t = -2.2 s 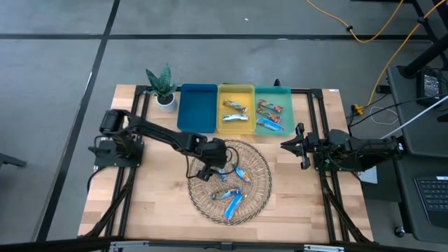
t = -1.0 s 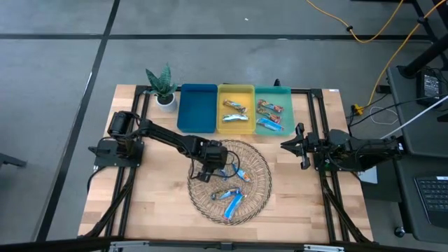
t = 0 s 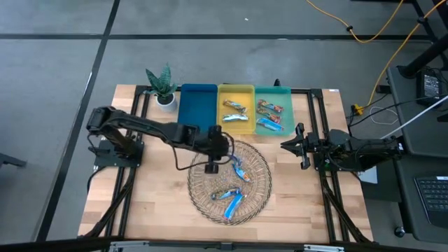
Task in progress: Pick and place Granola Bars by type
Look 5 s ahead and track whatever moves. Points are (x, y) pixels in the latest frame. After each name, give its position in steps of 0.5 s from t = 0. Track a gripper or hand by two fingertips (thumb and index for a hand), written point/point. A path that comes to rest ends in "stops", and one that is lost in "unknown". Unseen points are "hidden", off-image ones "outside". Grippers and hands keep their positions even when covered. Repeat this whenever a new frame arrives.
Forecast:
dark blue granola bar: (233, 158) (228, 133) (212, 109) (203, 92) (201, 92) (202, 97) (203, 101) (202, 104) (202, 107) stops
robot's left gripper: (228, 152)/(228, 154) (224, 128)/(224, 131) (207, 107)/(208, 110) (195, 89)/(196, 92) (196, 86)/(197, 89) (200, 96)/(201, 98) (199, 99)/(200, 101) (199, 103)/(200, 105) (199, 105)/(199, 107) (197, 106)/(198, 109) (199, 102)/(200, 106)

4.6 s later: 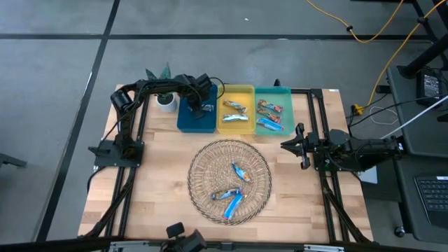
robot's left gripper: (196, 106)/(198, 110) (199, 100)/(201, 105) (204, 97)/(206, 103) (210, 124)/(208, 131) (216, 156)/(213, 163) (225, 177)/(223, 184) (226, 187)/(225, 193) (225, 188)/(224, 197) (225, 185)/(224, 198) (224, 186)/(226, 198) (225, 188)/(226, 195)

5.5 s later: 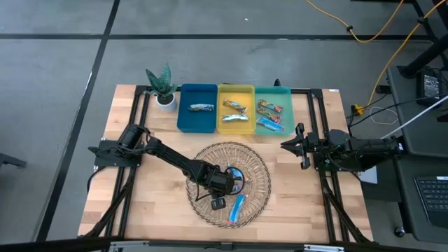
dark blue granola bar: (229, 190) (229, 187) (231, 179) (236, 154) (226, 113) (213, 82) (203, 81) (203, 99) (203, 108) (202, 113) (202, 116)
robot's left gripper: (224, 192)/(224, 194) (223, 191)/(223, 193) (223, 182)/(223, 184) (235, 157)/(235, 159) (231, 119)/(231, 122) (206, 80)/(207, 82) (196, 86)/(197, 88) (199, 102)/(200, 104) (200, 109)/(201, 111) (199, 115)/(199, 117) (198, 116)/(199, 118)

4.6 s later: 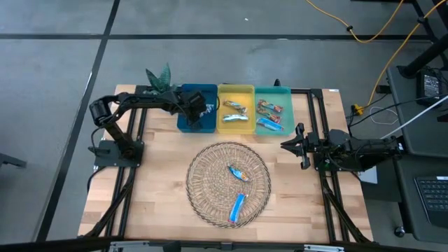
robot's left gripper: (199, 116)/(199, 117) (199, 116)/(200, 118) (200, 118)/(200, 120) (200, 120)/(201, 122) (200, 120)/(201, 123) (201, 115)/(202, 121) (203, 110)/(205, 117) (209, 112)/(211, 119) (216, 120)/(216, 129) (224, 132)/(222, 141) (238, 151)/(236, 160)

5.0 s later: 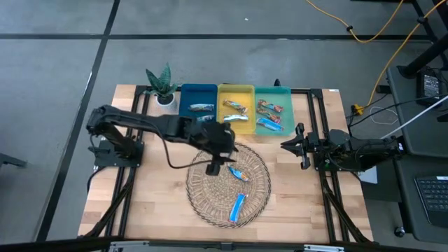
light blue and orange granola bar: (238, 174) (238, 174) (238, 174) (238, 175) (241, 171) (241, 171) (245, 166) (254, 157) (263, 135) (264, 108) (257, 83)
robot's left gripper: (238, 152)/(236, 161) (241, 165)/(239, 173) (238, 167)/(236, 175) (236, 169)/(234, 177) (235, 167)/(234, 173) (235, 169)/(235, 171) (240, 167)/(239, 168) (247, 156)/(247, 157) (255, 135)/(255, 137) (256, 109)/(256, 111) (250, 85)/(250, 86)

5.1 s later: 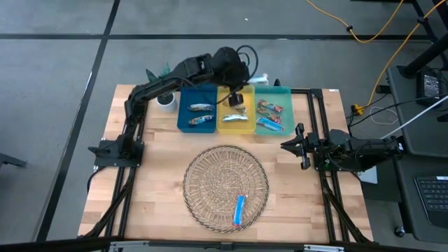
light blue and orange granola bar: (255, 80) (242, 59) (242, 66) (241, 82) (239, 92) (241, 95) (241, 97) (238, 100) stops
human hand: outside (203, 251)/(204, 242) (206, 246)/(209, 232) (208, 246)/(212, 234) (210, 246)/(214, 234) (212, 245)/(216, 232) (213, 244)/(217, 231) (212, 245)/(216, 231) (210, 247)/(214, 233) (209, 251)/(212, 240) outside
robot's left gripper: (248, 82)/(248, 83) (235, 62)/(236, 64) (237, 67)/(237, 69) (235, 85)/(236, 86) (234, 95)/(234, 96) (237, 96)/(237, 97) (236, 99)/(236, 101) (235, 99)/(236, 101) (234, 99)/(234, 102) (235, 93)/(235, 97) (244, 97)/(244, 101)

